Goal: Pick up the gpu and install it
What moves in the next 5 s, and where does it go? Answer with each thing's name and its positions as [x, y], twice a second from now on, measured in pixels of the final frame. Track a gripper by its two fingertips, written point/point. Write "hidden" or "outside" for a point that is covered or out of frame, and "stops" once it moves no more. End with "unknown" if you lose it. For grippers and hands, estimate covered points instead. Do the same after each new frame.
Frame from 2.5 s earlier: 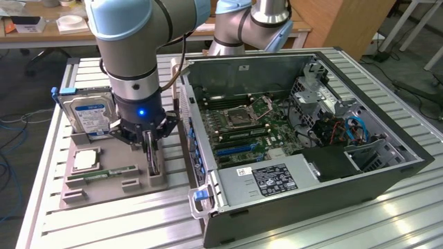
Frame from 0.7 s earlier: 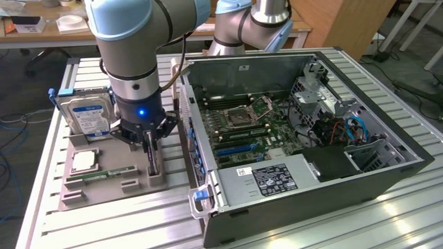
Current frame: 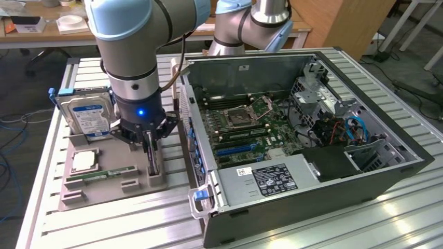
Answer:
graphics card: [152, 151] [152, 151] [152, 151] [152, 151] [151, 149] [151, 147] [150, 145] [149, 142] [149, 140] [148, 138] [148, 135]
gripper: [155, 149]/[147, 150] [155, 149]/[147, 150] [155, 149]/[147, 150] [155, 149]/[147, 150] [154, 147]/[147, 149] [154, 145]/[146, 147] [154, 143]/[146, 144] [153, 141]/[145, 142] [153, 139]/[145, 140] [152, 136]/[144, 138] [152, 134]/[144, 136]

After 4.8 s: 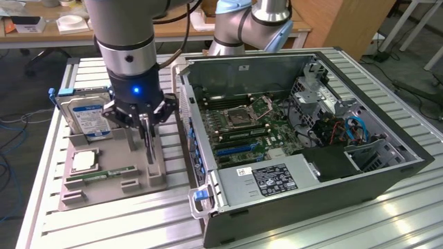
graphics card: [148, 136] [148, 133] [147, 130] [147, 127] [146, 123] [145, 120] [145, 117] [144, 114] [144, 111] [143, 108] [142, 105]
gripper: [152, 135]/[144, 137] [152, 133]/[144, 134] [151, 130]/[143, 131] [151, 127]/[142, 128] [150, 123]/[142, 125] [150, 120]/[141, 121] [149, 117]/[140, 119] [149, 115]/[140, 116] [148, 112]/[139, 113] [148, 109]/[138, 110] [147, 106]/[138, 107]

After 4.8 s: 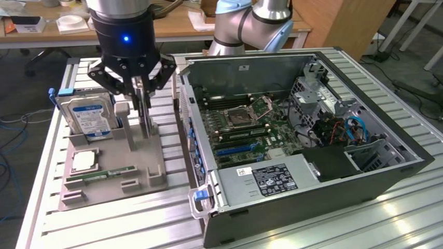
graphics card: [143, 106] [142, 103] [142, 100] [141, 97] [140, 93] [139, 89] [138, 80] [137, 73] [138, 73] [140, 73] [143, 72]
gripper: [147, 107]/[138, 108] [147, 104]/[137, 105] [146, 101]/[137, 102] [146, 97]/[136, 99] [145, 94]/[135, 95] [144, 90]/[134, 91] [144, 85]/[134, 86] [142, 76]/[131, 77] [143, 76]/[132, 77] [145, 76]/[135, 77] [148, 75]/[138, 76]

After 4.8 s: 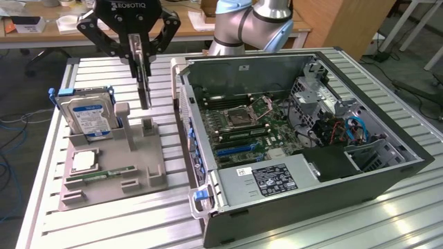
graphics card: [142, 73] [145, 72] [148, 72] [152, 71] [155, 71] [159, 71] [163, 70] [166, 70] [170, 70] [174, 70] [178, 69]
gripper: [147, 75]/[136, 76] [150, 75]/[139, 76] [153, 75]/[142, 76] [156, 75]/[145, 76] [159, 74]/[149, 75] [162, 74]/[152, 75] [165, 74]/[155, 75] [169, 74]/[159, 75] [173, 73]/[163, 74] [179, 73]/[169, 74] [181, 73]/[171, 73]

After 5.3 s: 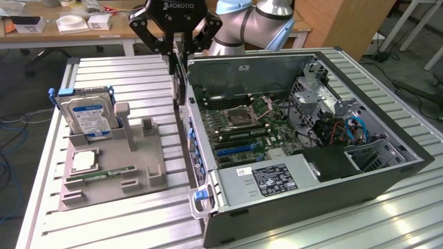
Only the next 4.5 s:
graphics card: [181, 69] [185, 69] [190, 69] [194, 68] [199, 68] [204, 68] [208, 68] [212, 68] [216, 68] [218, 68]
gripper: [182, 73]/[172, 73] [186, 72]/[177, 73] [191, 72]/[182, 73] [195, 72]/[185, 72] [199, 71]/[190, 72] [203, 72]/[194, 73] [206, 72]/[197, 73] [210, 72]/[201, 72] [215, 71]/[206, 72] [221, 71]/[212, 72]

